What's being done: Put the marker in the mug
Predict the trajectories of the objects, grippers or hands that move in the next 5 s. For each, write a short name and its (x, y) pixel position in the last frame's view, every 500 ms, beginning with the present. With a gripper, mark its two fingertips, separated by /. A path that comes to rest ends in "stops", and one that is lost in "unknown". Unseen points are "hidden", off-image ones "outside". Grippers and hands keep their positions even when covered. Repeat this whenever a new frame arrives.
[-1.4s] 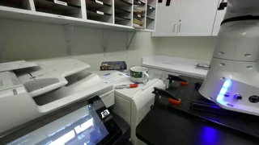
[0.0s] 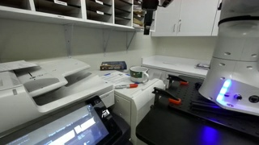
marker with red cap: (127, 86) (127, 86) (127, 86) (127, 86) (127, 86) (127, 86) (127, 86) (128, 86) (128, 76) (133, 65) (138, 59)
gripper: (144, 35)/(146, 35) (138, 43)/(142, 44) (136, 44)/(140, 45) (126, 59)/(131, 63) (125, 73)/(129, 77) (123, 80)/(128, 85) (123, 86)/(126, 89) (125, 87)/(126, 88) (125, 78)/(127, 79) (130, 68)/(132, 68) (137, 61)/(139, 61)

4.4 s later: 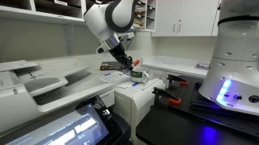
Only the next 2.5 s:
marker with red cap: (132, 67) (138, 59) (138, 63) (138, 68) (138, 72) (138, 72)
gripper: (129, 69)/(131, 70) (136, 62)/(138, 62) (141, 63)/(143, 63) (137, 65)/(142, 66) (128, 59)/(136, 62) (124, 56)/(131, 59)

